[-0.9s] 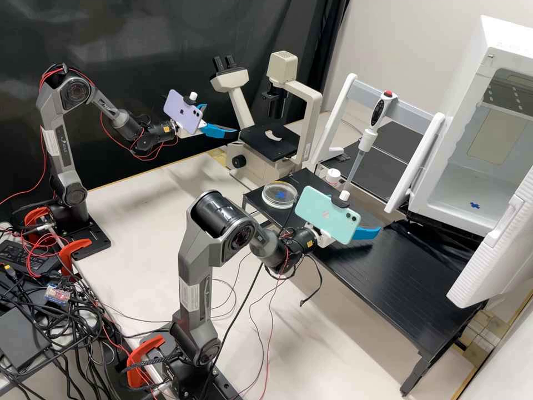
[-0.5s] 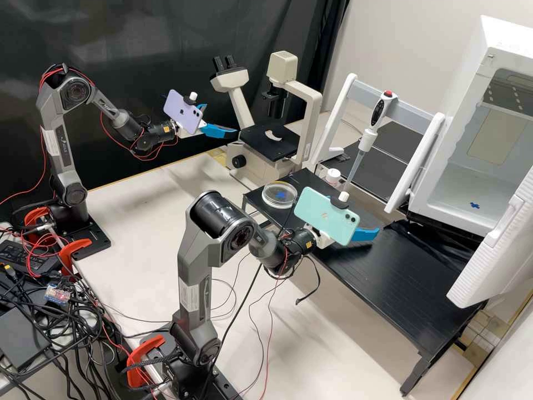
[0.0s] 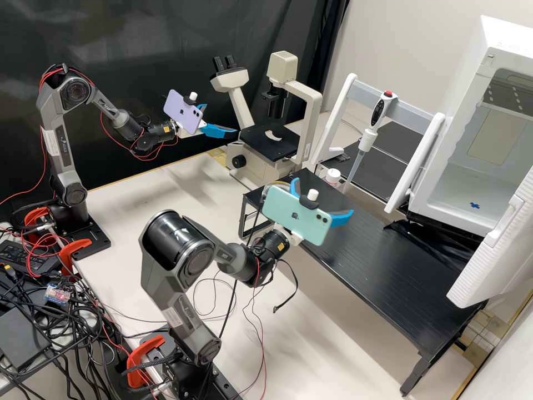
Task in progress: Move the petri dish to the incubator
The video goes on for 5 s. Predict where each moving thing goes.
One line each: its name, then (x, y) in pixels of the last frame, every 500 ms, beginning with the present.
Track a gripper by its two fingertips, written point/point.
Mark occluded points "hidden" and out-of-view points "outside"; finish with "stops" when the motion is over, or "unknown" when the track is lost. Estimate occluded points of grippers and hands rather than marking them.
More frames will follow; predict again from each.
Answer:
clear petri dish: (280, 195) (280, 195) (280, 195) (280, 195) (280, 195) (284, 196) (342, 209) (422, 210) (452, 208) (470, 206) (477, 206)
robot's right gripper: (351, 212)/(310, 184) (305, 194)/(261, 179) (307, 205)/(265, 190) (304, 202)/(277, 191) (302, 201)/(275, 191) (302, 201)/(275, 191) (354, 219)/(327, 202) (443, 222)/(415, 198) (491, 223)/(464, 197) (501, 223)/(476, 199) (499, 217)/(472, 195)

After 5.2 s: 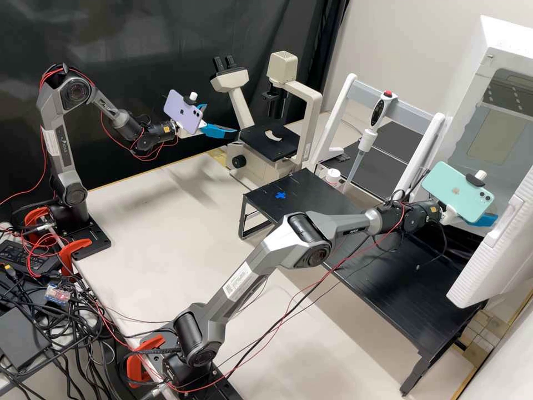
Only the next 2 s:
robot's right gripper: (504, 224)/(464, 191) (498, 231)/(457, 199) (492, 240)/(454, 203) (461, 242)/(421, 200) (383, 219)/(342, 183)

